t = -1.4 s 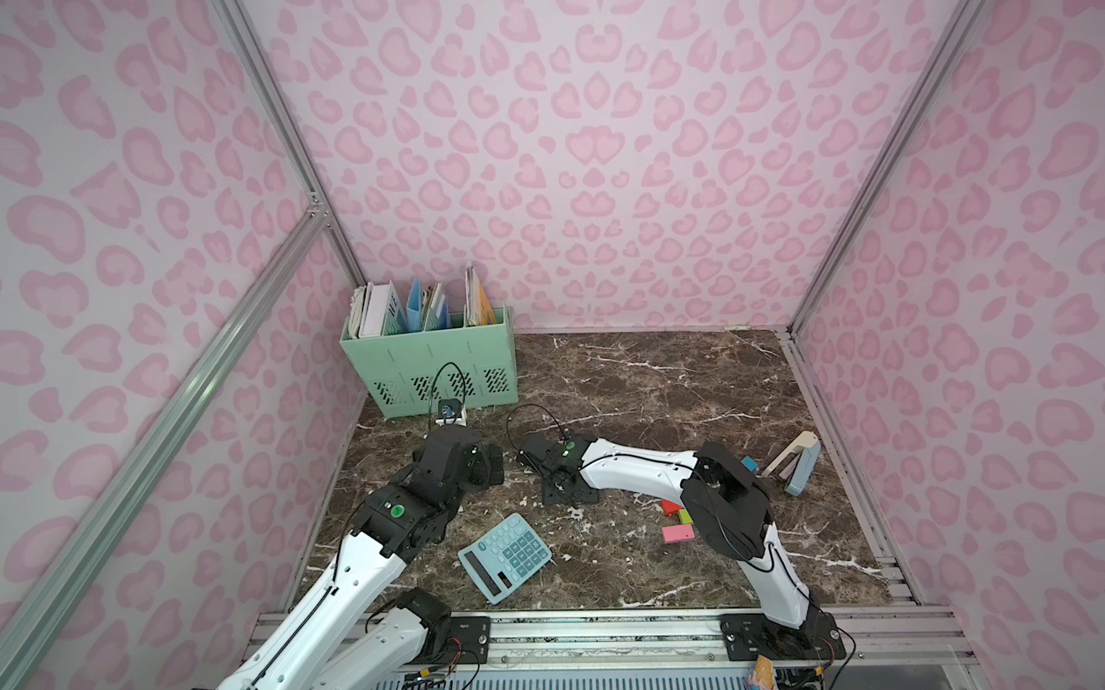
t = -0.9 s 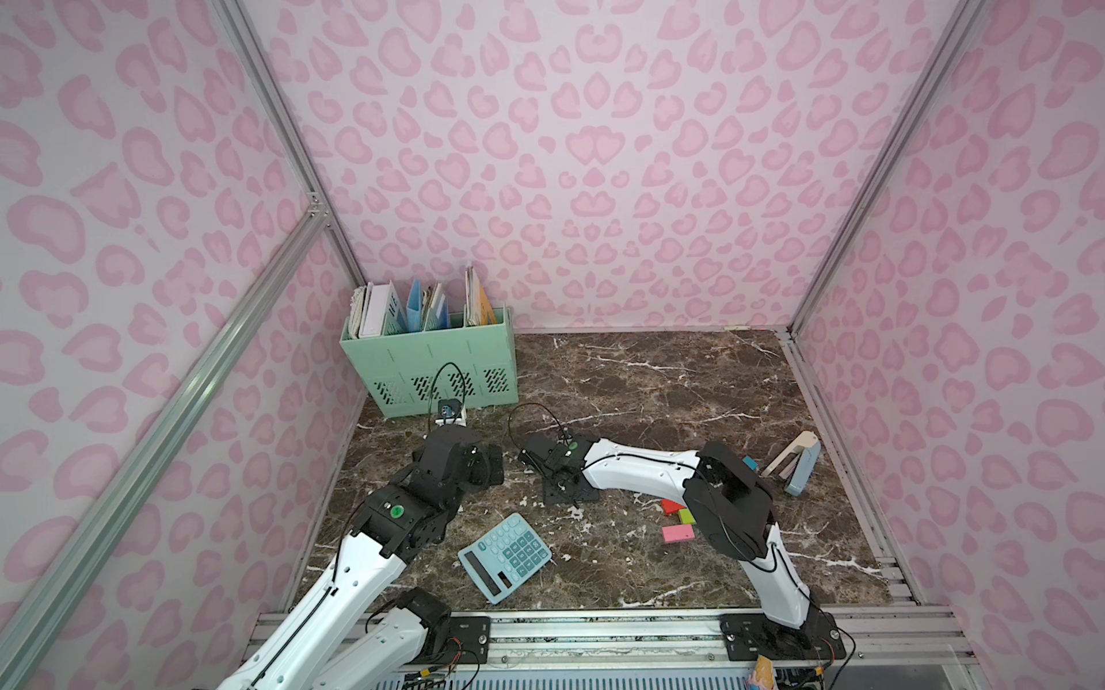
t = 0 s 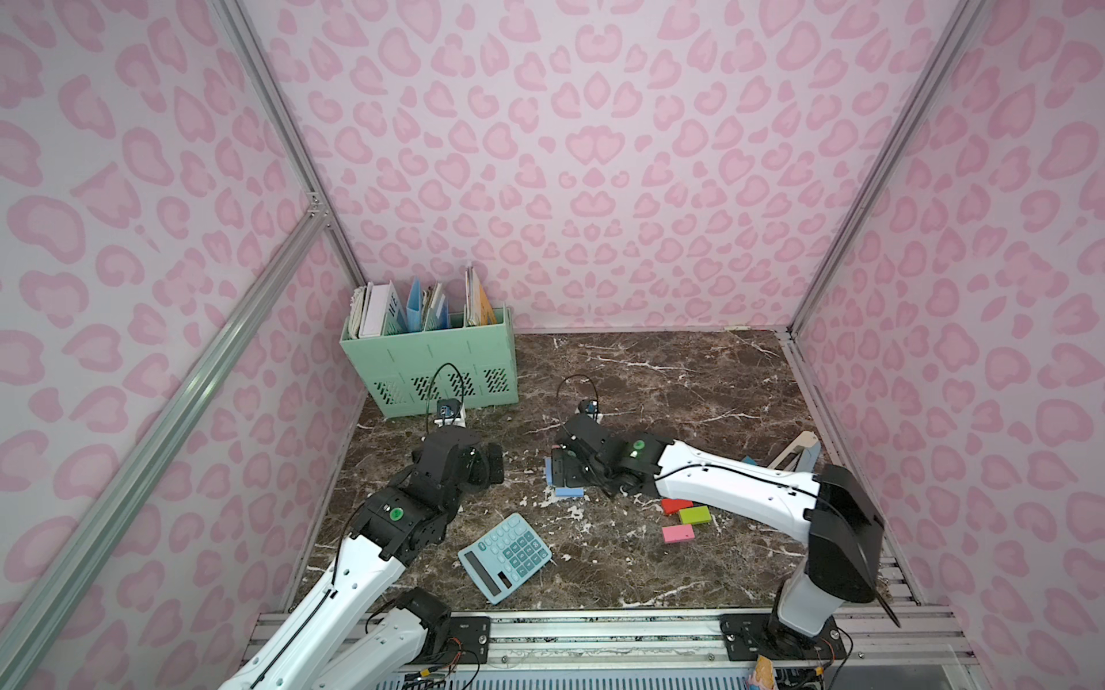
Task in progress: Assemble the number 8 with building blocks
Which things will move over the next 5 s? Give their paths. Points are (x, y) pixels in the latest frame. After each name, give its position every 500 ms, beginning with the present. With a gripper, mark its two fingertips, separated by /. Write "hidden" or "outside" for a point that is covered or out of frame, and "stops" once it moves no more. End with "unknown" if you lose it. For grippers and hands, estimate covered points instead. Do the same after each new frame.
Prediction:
light blue calculator: (504, 557) (504, 557) (504, 557) (504, 557) (502, 558) (471, 564) (440, 561) stops
pink block: (679, 533) (679, 533) (679, 533) (679, 533) hidden hidden hidden (679, 533) (679, 533) (672, 533) (647, 533)
robot's left gripper: (444, 448)/(495, 445) (447, 448)/(497, 445) (460, 449)/(509, 448) (462, 461)/(511, 458) (458, 448)/(508, 446) (456, 443)/(506, 443) (452, 440)/(503, 440) (457, 438)/(508, 440) (474, 441)/(521, 450) stops
robot's right gripper: (555, 462)/(598, 461) (621, 476)/(660, 480) (692, 457)/(725, 474) (601, 497)/(634, 493) (526, 548)/(557, 551) (490, 552)/(516, 565) (466, 527)/(491, 544) (556, 469)/(588, 481) (682, 483)/(719, 500) (666, 523)/(706, 532) (646, 533)/(675, 535)

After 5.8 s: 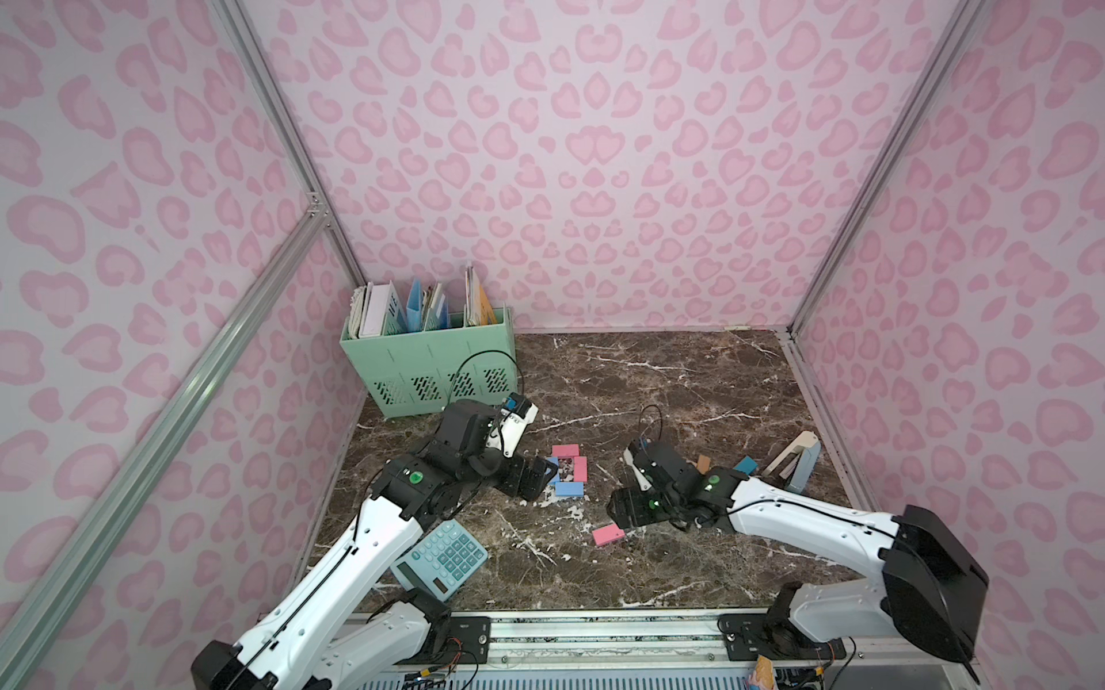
robot's left gripper: (520, 451)/(557, 471) (572, 488)/(596, 516) (603, 511)/(620, 535) (602, 525)/(617, 546) (588, 529)/(594, 537) (554, 510)/(566, 515) stops
robot's right gripper: (608, 508)/(643, 503) (677, 473)/(712, 483) (691, 466)/(727, 476) (690, 469)/(725, 478) (691, 470)/(726, 480) stops

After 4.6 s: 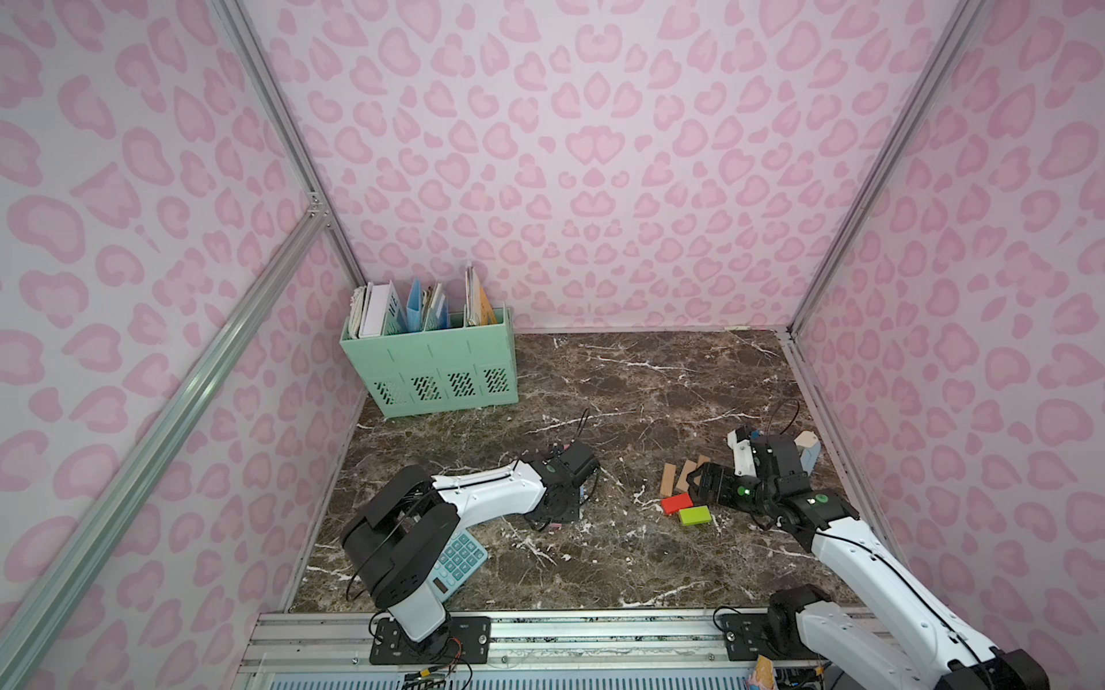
lime green block: (694, 514) (694, 514) (694, 514) (694, 514) (694, 514) hidden hidden hidden hidden (604, 530) (605, 530)
robot's left gripper: (550, 512)/(562, 513) (547, 507)/(567, 508) (538, 492)/(576, 490) (495, 454)/(544, 453) (477, 461)/(525, 466) stops
robot's right gripper: (688, 476)/(722, 487) (688, 476)/(722, 487) (689, 469)/(723, 480) (697, 473)/(730, 485) (680, 495)/(716, 504) (675, 512)/(709, 518) (643, 530)/(669, 526) (594, 530)/(629, 513) (579, 511)/(623, 521) (589, 518)/(630, 536) (599, 519)/(637, 538)

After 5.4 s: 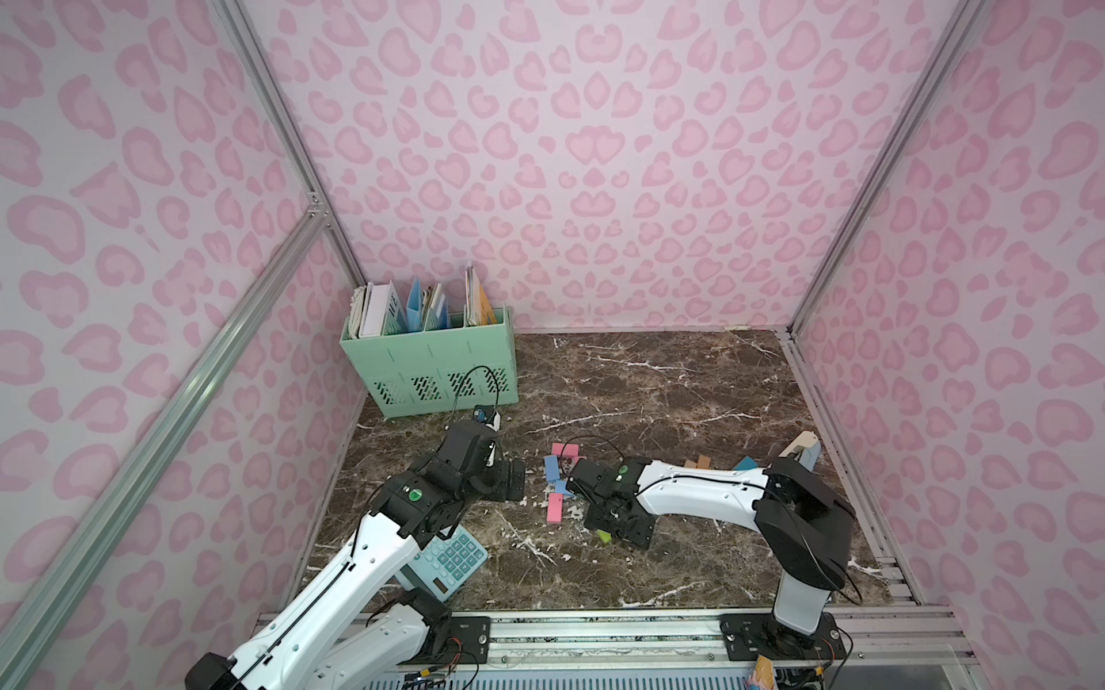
lime green block: (606, 531) hidden hidden hidden hidden hidden (585, 512) stops
robot's left gripper: (476, 462)/(523, 469) (476, 462)/(523, 469) (476, 462)/(523, 468) (473, 460)/(521, 466) (464, 458)/(513, 463) (462, 457)/(511, 462) (464, 457)/(513, 461) (521, 437)/(564, 435) (552, 439)/(590, 435) stops
robot's right gripper: (599, 523)/(633, 539) (610, 534)/(627, 537) (587, 524)/(600, 524) (572, 518)/(586, 517) (575, 517)/(588, 517) (572, 516)/(594, 516) (559, 487)/(589, 488) (592, 485)/(627, 487) (601, 490)/(633, 492) (615, 490)/(644, 493) (627, 484)/(653, 487)

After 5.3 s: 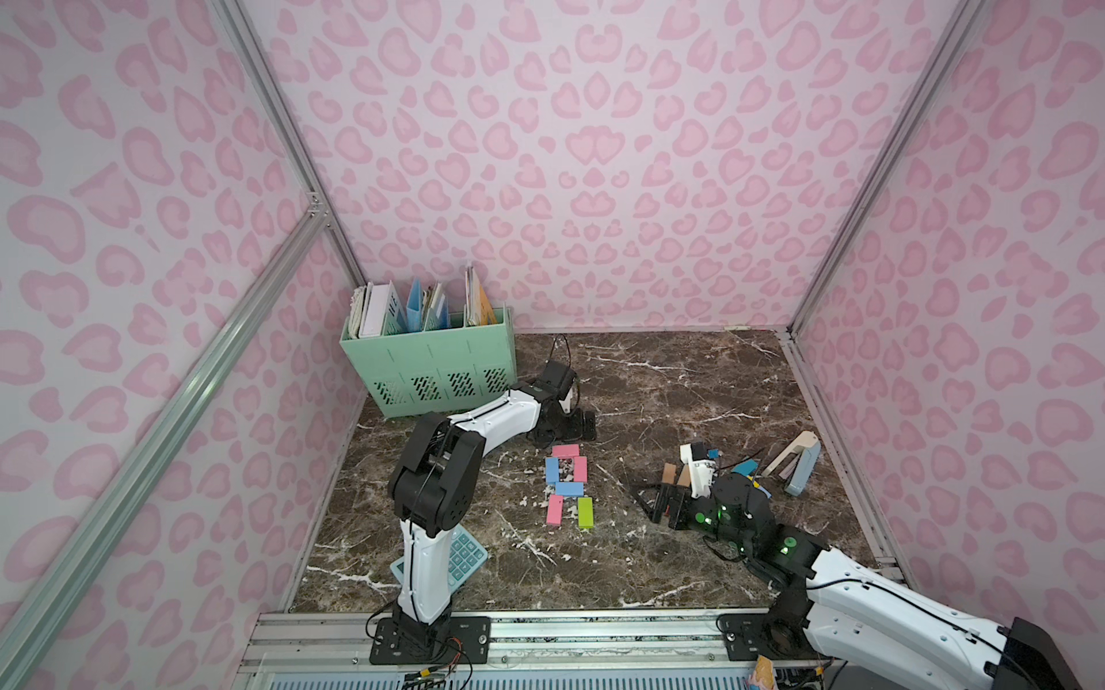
robot's left gripper: (559, 441)/(596, 436) (559, 444)/(595, 439) (548, 431)/(587, 424) (520, 440)/(560, 428) (489, 435)/(530, 420) (469, 434)/(511, 422) (466, 438)/(509, 428) stops
robot's right gripper: (632, 488)/(657, 492) (635, 488)/(659, 494) (625, 495)/(651, 501) (572, 503)/(609, 497) (560, 528)/(600, 511) (550, 528)/(591, 509) (550, 530)/(590, 509) (559, 529)/(598, 508) (556, 528)/(595, 505) (563, 503)/(605, 491) (555, 500)/(592, 494)

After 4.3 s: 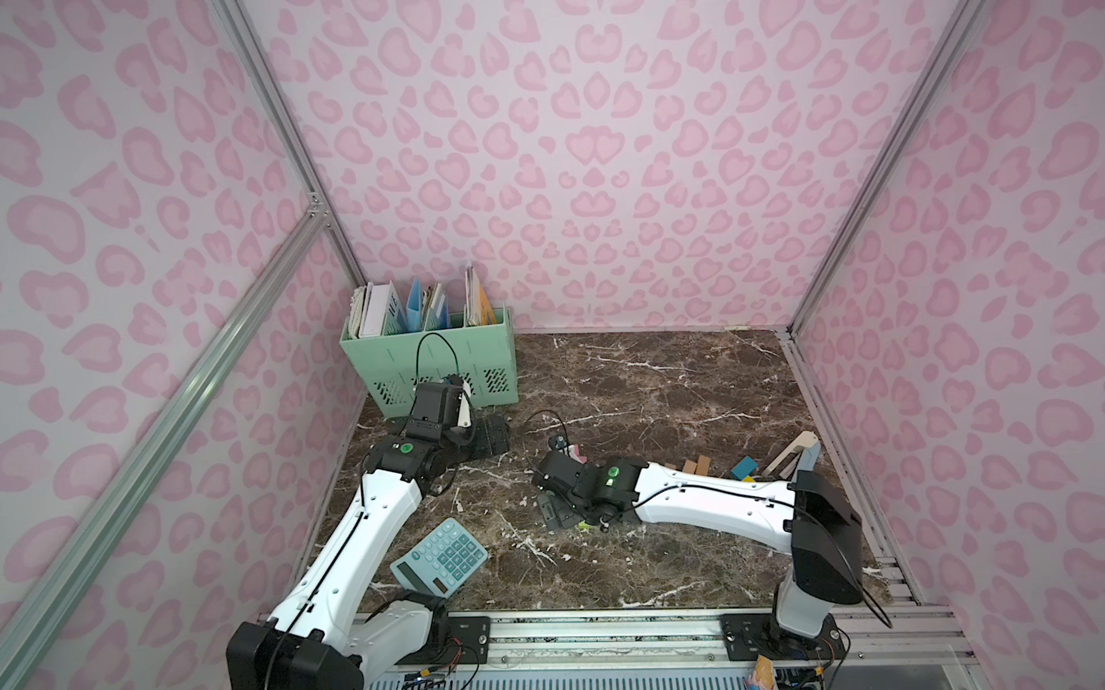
robot's right gripper: (548, 504)/(591, 486) (558, 502)/(596, 495) (554, 504)/(591, 500) (597, 478)/(634, 480) (679, 470)/(711, 481) (661, 497)/(697, 498) (656, 500)/(691, 498) (652, 507)/(688, 505) (654, 508)/(683, 506) (608, 524)/(636, 522) (551, 543)/(580, 541)

